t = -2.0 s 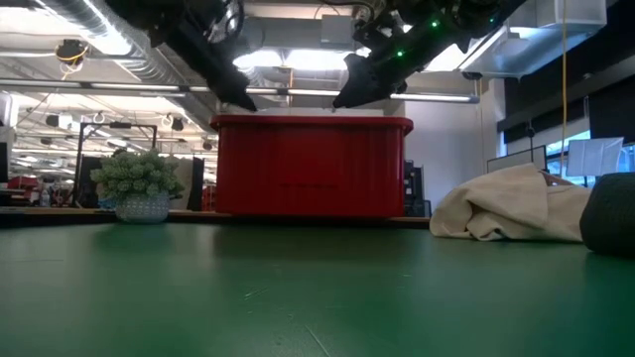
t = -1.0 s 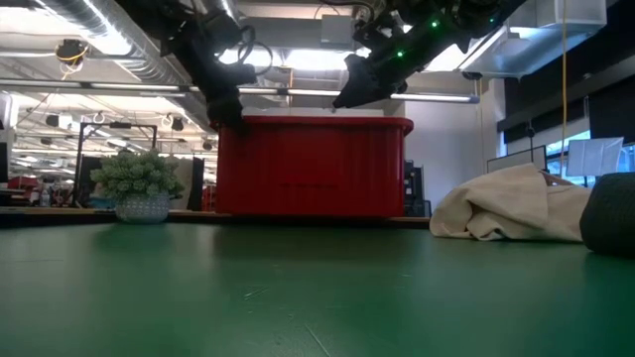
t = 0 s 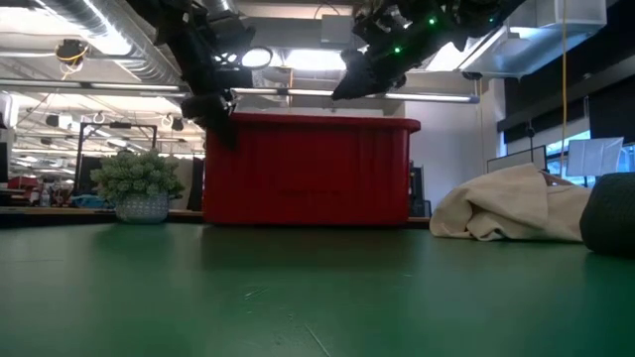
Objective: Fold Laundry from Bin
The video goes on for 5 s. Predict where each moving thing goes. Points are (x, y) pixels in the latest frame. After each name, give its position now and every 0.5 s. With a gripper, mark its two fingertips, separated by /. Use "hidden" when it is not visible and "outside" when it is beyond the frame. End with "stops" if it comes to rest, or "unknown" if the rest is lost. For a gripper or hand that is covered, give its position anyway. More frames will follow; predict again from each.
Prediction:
dark gray shorts: hidden hidden hidden hidden hidden (336, 91) (335, 74) (337, 91) (338, 107) (341, 124) (344, 130)
left gripper: (232, 150)/(229, 144) (227, 150)/(225, 144) (224, 148)/(223, 142) (224, 147)/(223, 141) (225, 147)/(224, 141) (234, 151)/(232, 145) (234, 152)/(232, 146) (236, 133)/(233, 128) (239, 114)/(234, 111) (243, 101)/(238, 99) (262, 85)/(248, 83)
right gripper: (331, 97)/(334, 99) (336, 79)/(351, 82) (328, 121)/(345, 125) (355, 145)/(367, 147) (343, 137)/(347, 138) (331, 36)/(336, 37) outside outside outside (352, 133)/(357, 135) (352, 137)/(357, 139)

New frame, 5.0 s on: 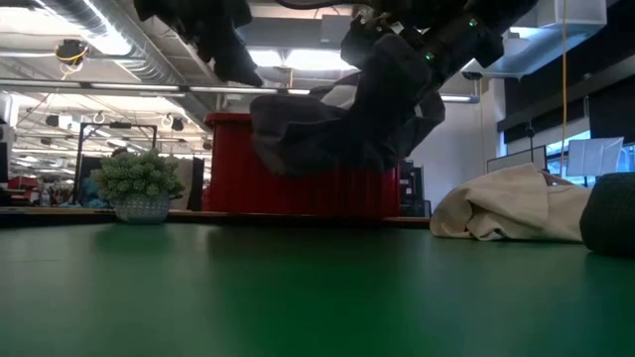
dark gray shorts: (344, 130) (344, 131) (350, 131) (345, 149) (340, 162) (338, 161) (324, 151) (307, 109) (289, 66) (279, 51) (275, 64)
left gripper: (262, 85)/(248, 83) (243, 131)/(272, 121) (249, 144)/(262, 138) (250, 149)/(256, 145) (249, 150)/(254, 146) (245, 147)/(250, 144) (227, 138)/(232, 135) outside outside outside outside
right gripper: (352, 137)/(357, 139) (352, 137)/(357, 139) (354, 124)/(360, 126) (366, 95)/(372, 98) (388, 99)/(395, 100) (403, 132)/(420, 128) (406, 122)/(412, 123) outside outside outside outside

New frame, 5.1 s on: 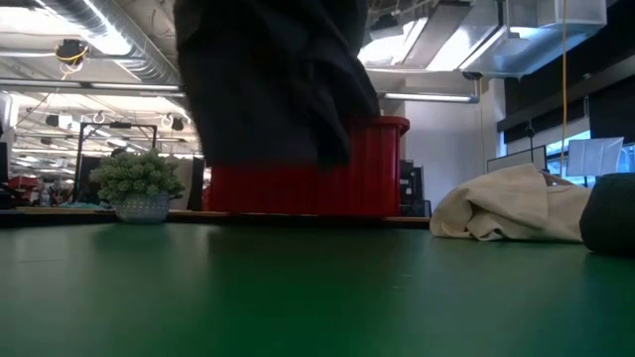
dark gray shorts: (275, 67) (253, 94) (270, 104) (286, 106) (278, 139) (278, 164) (303, 241) (303, 242) (303, 243) (305, 245) (308, 245)
left gripper: outside outside outside outside (121, 42)/(129, 40) (0, 107)/(10, 103) outside outside (134, 207)/(143, 204) (87, 235)/(96, 233) (62, 236)/(71, 234)
right gripper: outside outside outside outside (470, 36)/(478, 38) (506, 115)/(516, 117) (585, 188)/(630, 193) (453, 178)/(473, 182) (387, 203)/(392, 205) (415, 228)/(422, 229) (429, 215)/(437, 218)

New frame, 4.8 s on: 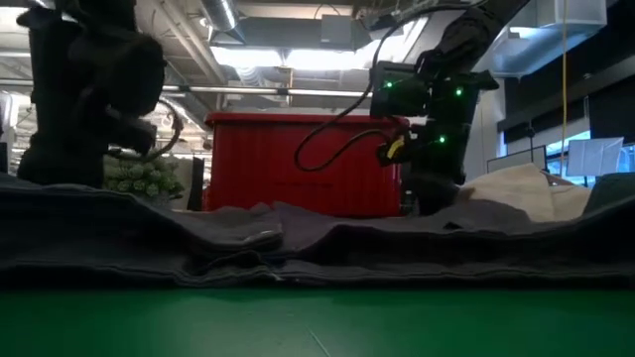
left gripper: (62, 236)/(71, 234) outside outside outside outside outside outside (0, 208)/(0, 193) outside outside outside
right gripper: (426, 229)/(433, 230) (434, 195)/(443, 199) (442, 160)/(453, 168) (457, 136)/(486, 131) (497, 170)/(556, 165) (513, 198)/(578, 207) (497, 203)/(553, 216) (488, 197)/(540, 212) (483, 193)/(532, 209) (479, 191)/(526, 207) (478, 190)/(523, 207)

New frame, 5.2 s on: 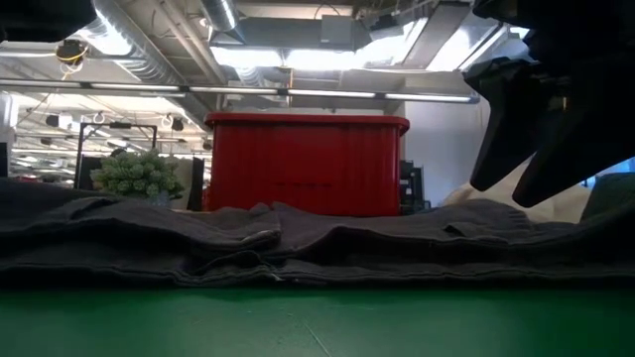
dark gray shorts: (308, 245) (308, 245) (308, 245) (308, 245) (315, 239) (327, 229) (340, 218) (342, 216) (342, 216) (341, 215) (336, 214)
right gripper: (477, 189)/(522, 206) (467, 164)/(512, 176) (531, 165)/(615, 171) (537, 205)/(633, 216) (538, 199)/(620, 211) (545, 156)/(595, 165) (551, 113)/(570, 120) (553, 104)/(566, 111) (553, 104)/(566, 111) (556, 105)/(569, 111) (561, 105)/(573, 112)

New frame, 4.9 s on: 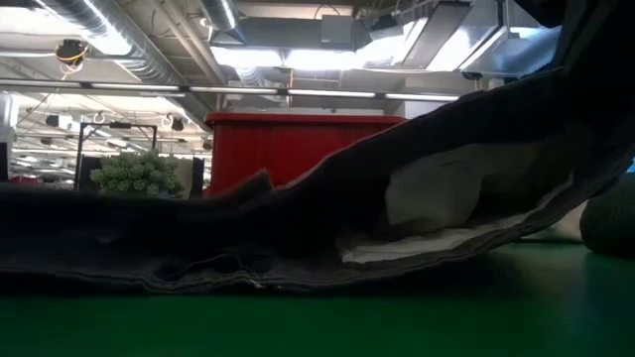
dark gray shorts: (340, 214) (317, 213) (317, 188) (317, 278) stops
left gripper: outside outside outside outside outside (23, 161)/(34, 149) (130, 170)/(137, 165) (194, 160)/(201, 155) (218, 152)/(224, 146) (228, 154)/(233, 148) (237, 144)/(242, 138)
right gripper: (561, 105)/(573, 112) outside outside outside (439, 154)/(446, 163) (379, 174)/(384, 178) (345, 173)/(349, 180) (321, 138)/(325, 146) (303, 102)/(308, 112) (299, 103)/(305, 112) (317, 125)/(322, 132)

